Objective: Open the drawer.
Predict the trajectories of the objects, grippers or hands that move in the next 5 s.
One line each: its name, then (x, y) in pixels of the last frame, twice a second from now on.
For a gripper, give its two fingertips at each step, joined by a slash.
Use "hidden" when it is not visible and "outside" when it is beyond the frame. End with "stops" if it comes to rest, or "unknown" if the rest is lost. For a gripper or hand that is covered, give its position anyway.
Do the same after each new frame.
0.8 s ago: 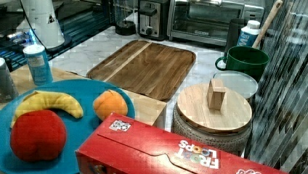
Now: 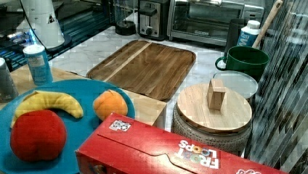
black robot gripper: outside outside (122, 15)/(150, 17) (108, 28)/(136, 26) (95, 41)/(122, 36) (94, 47)/(120, 40) (100, 58)/(125, 52) (106, 70)/(129, 65) (111, 82)/(133, 79) (110, 86)/(133, 85) (106, 84)/(129, 85)

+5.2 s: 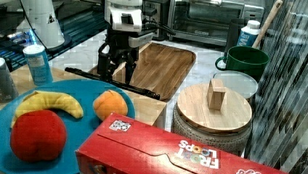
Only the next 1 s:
wooden drawer with black handle: (101, 89) (108, 84) (115, 80)
black robot gripper: (104, 84)/(128, 85) (114, 78)/(137, 79) (125, 73)/(147, 74)

